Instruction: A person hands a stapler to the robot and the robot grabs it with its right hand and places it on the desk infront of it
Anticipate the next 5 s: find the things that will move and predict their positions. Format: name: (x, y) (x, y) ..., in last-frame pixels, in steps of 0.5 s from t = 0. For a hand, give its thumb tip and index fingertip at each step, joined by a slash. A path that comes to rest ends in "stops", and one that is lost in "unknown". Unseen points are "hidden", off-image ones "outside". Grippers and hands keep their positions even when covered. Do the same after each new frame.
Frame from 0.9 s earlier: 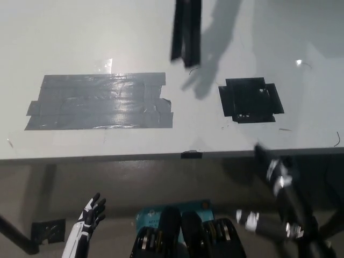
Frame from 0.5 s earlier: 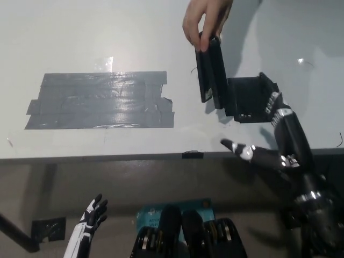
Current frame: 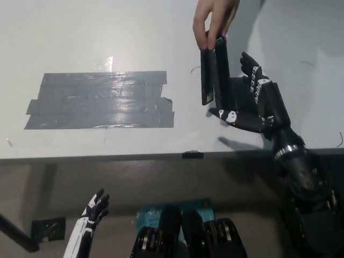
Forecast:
black stapler: (216, 72) (228, 75) (231, 79) (231, 84) (225, 87) (216, 95) (212, 107) (212, 109) stops
left robot hand: (107, 203)/(103, 189) (107, 202)/(103, 188) (106, 200)/(101, 186) (106, 196)/(101, 183) (106, 195)/(102, 181) (107, 195)/(103, 181) (107, 194)/(104, 181) (108, 193)/(105, 179) (109, 194)/(106, 181) (111, 194)/(107, 180) (110, 197)/(107, 183)
right robot hand: (210, 110)/(243, 53) (206, 108)/(236, 58) (200, 94)/(236, 52) (210, 93)/(231, 66) (208, 88)/(222, 65) (200, 95)/(208, 70) (200, 113)/(197, 84) (205, 116)/(195, 75) (207, 94)/(201, 37) (255, 18)/(256, 4) (263, 150)/(274, 70)
human hand: (224, 35)/(211, 48) (234, 38)/(223, 51) (238, 42)/(227, 53) (239, 51)/(225, 60) outside outside outside outside outside outside outside

